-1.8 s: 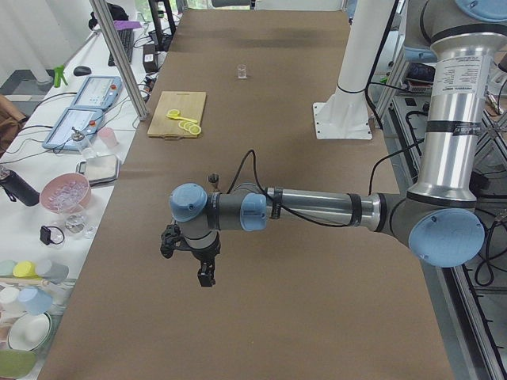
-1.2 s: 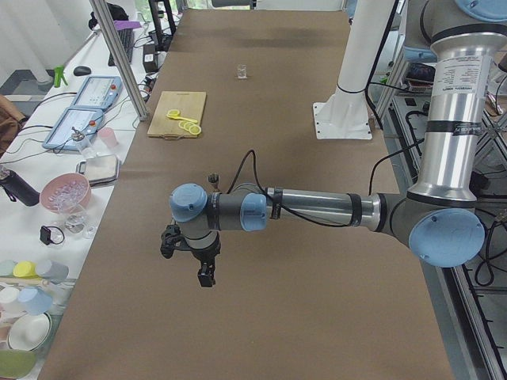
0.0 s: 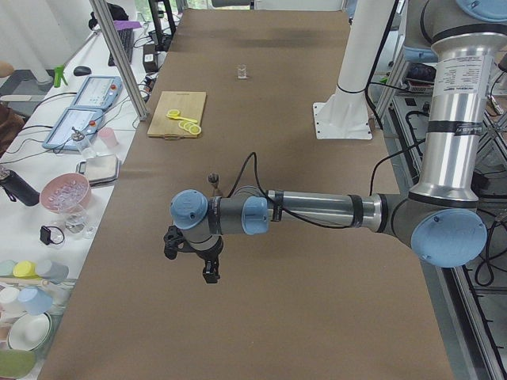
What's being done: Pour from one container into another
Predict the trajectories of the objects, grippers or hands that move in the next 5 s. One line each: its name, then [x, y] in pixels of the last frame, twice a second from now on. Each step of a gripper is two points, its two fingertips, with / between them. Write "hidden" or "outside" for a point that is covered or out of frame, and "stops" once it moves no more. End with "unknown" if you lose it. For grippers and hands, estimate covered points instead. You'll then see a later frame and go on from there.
robot's left gripper: [217, 276]/[220, 248] [228, 254]/[228, 226] [240, 226]/[233, 200] [247, 198]/[238, 174] [252, 173]/[243, 152] [258, 166]/[247, 147] [259, 162]/[251, 143] [258, 166]/[252, 149] [252, 166]/[247, 148] [247, 165]/[243, 147] [245, 177]/[241, 159]
robot's right gripper: [253, 9]/[253, 2] [252, 9]/[252, 2] [250, 9]/[249, 2] [249, 9]/[247, 3] [249, 15]/[246, 9] [250, 20]/[246, 16] [253, 22]/[245, 19] [256, 26]/[245, 24] [259, 34]/[247, 33] [261, 40]/[247, 39] [259, 46]/[246, 46]

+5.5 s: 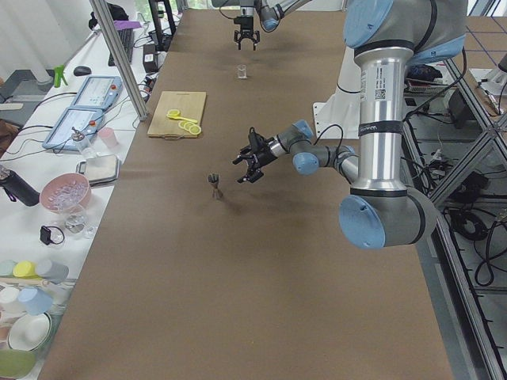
steel jigger: [215, 186] [215, 186] [215, 186] [215, 186] [215, 186] [215, 186] [215, 186] [214, 186] [214, 185] [213, 183] [209, 168]
robot's left gripper: [238, 182]/[233, 165] [235, 186]/[231, 170] [233, 189]/[228, 172] [229, 191]/[224, 175] [226, 193]/[222, 177] [222, 196]/[218, 181] [218, 197]/[213, 181] [216, 196]/[212, 182] [213, 194]/[211, 185] [211, 191]/[210, 187] [204, 180]/[204, 176]
robot's right gripper: [254, 53]/[241, 53] [249, 58]/[236, 58] [247, 61]/[233, 60] [247, 64]/[233, 63] [248, 65]/[234, 65] [249, 66]/[235, 65] [248, 67]/[233, 66] [247, 70]/[233, 68] [248, 72]/[234, 71] stops

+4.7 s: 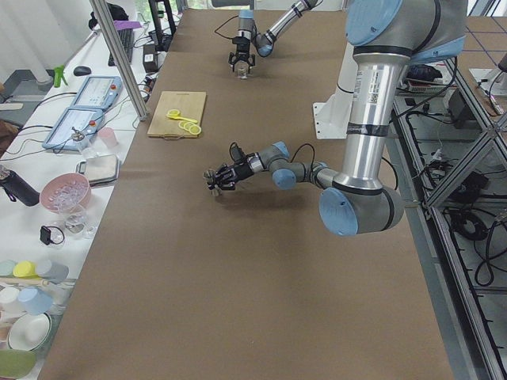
steel jigger: [212, 183] [207, 158] [202, 134] [203, 120] [207, 115] [213, 110] [227, 105] [243, 97] [245, 96] stops
robot's left gripper: [209, 188]/[208, 184] [201, 170]/[202, 167] [198, 137]/[200, 135] [199, 123]/[201, 121] [201, 120]/[204, 118] [210, 115]/[213, 113] [223, 109]/[227, 107] [242, 100]/[245, 99] stops

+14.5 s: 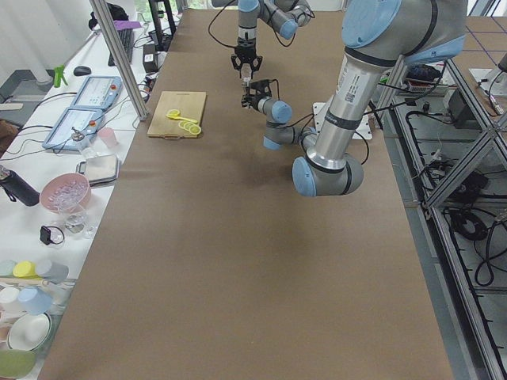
robot's right gripper: [251, 81]/[242, 80] [249, 78]/[240, 77] [250, 76]/[240, 76] [251, 76]/[241, 75] [254, 74]/[244, 74] [258, 75]/[249, 75] [259, 73]/[249, 73] [255, 73]/[246, 73] stops

